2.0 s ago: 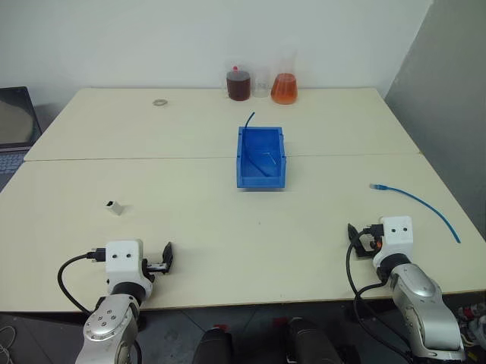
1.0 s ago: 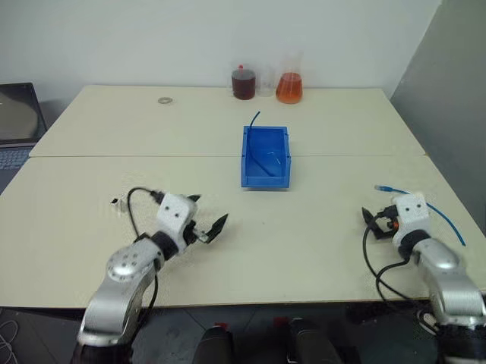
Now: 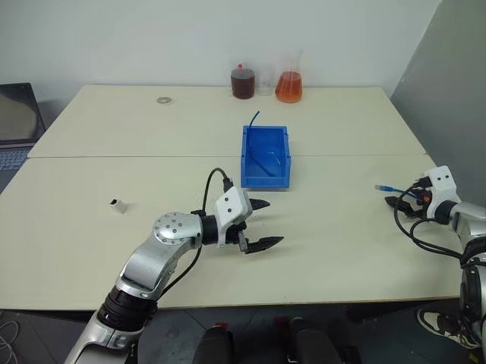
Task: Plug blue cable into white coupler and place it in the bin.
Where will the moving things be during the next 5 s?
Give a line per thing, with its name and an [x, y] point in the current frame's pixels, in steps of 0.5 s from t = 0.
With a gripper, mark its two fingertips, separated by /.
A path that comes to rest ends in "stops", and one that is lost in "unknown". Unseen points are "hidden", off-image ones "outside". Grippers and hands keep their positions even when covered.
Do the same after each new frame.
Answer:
blue ethernet cable: [424, 203] [422, 209] [415, 214] [396, 227] [299, 227] [258, 228] [258, 228] [258, 228] [258, 228] [258, 229] [288, 200]
left gripper: [270, 204]/[284, 237] [271, 209]/[284, 243] [270, 212]/[281, 246] [234, 206]/[251, 234] [190, 252]/[219, 272] [175, 261]/[205, 278] [186, 241]/[206, 262] [197, 221]/[206, 247] [210, 218]/[213, 240] [208, 226]/[209, 234] [232, 213]/[233, 217]
right gripper: [384, 198]/[415, 184] [393, 199]/[402, 193] [398, 199]/[400, 197] [371, 212]/[372, 209] [275, 218]/[277, 215] [242, 223]/[244, 218] [260, 227]/[266, 214] [279, 230]/[288, 211] [286, 229]/[298, 210] [285, 228]/[297, 209] [279, 217]/[291, 201]

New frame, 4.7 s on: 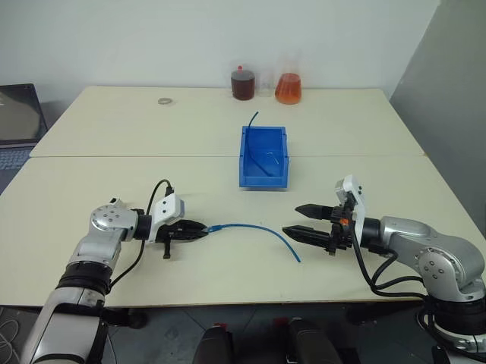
blue ethernet cable: [257, 228] [308, 182] [337, 155] [337, 160] [339, 165] [335, 162] [331, 158] [328, 157] [326, 157] [327, 156] [330, 155]
left gripper: [207, 227]/[208, 233] [248, 204]/[249, 207] [270, 191]/[272, 194] [268, 194]/[271, 198] [271, 196]/[274, 199] [264, 199]/[271, 208] [200, 201]/[227, 208] [133, 206]/[175, 203] [111, 216]/[152, 203] [103, 215]/[140, 200] [107, 211]/[127, 202]
right gripper: [283, 228]/[295, 209] [276, 209]/[289, 195] [271, 198]/[281, 188] [269, 194]/[273, 188] [271, 188]/[272, 185] [270, 182]/[272, 179] [268, 178]/[270, 175] stops

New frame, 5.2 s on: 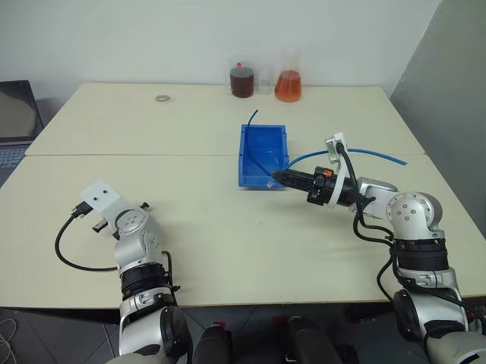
blue ethernet cable: [332, 155] [334, 153] [327, 155] [316, 170] [305, 185] [300, 189] [299, 189] [298, 190] [295, 190] [292, 191] [291, 191]
small white coupler: hidden hidden [239, 218] [245, 225] [251, 232] [253, 235] [253, 236] [253, 236] hidden hidden hidden
left gripper: [111, 209]/[121, 203] [134, 198]/[145, 198] [241, 214]/[248, 225] [247, 221]/[252, 232] [253, 228]/[257, 240] [256, 232]/[259, 244] [256, 232]/[260, 244] [256, 233]/[259, 245] [254, 230]/[258, 244] [253, 228]/[257, 244] [251, 222]/[255, 243]
right gripper: [270, 176]/[272, 173] [272, 176]/[274, 173] [267, 186]/[268, 182] [260, 204]/[261, 199] [253, 222]/[254, 215] [249, 226]/[250, 220] [249, 227]/[250, 221] [248, 228]/[248, 221] stops

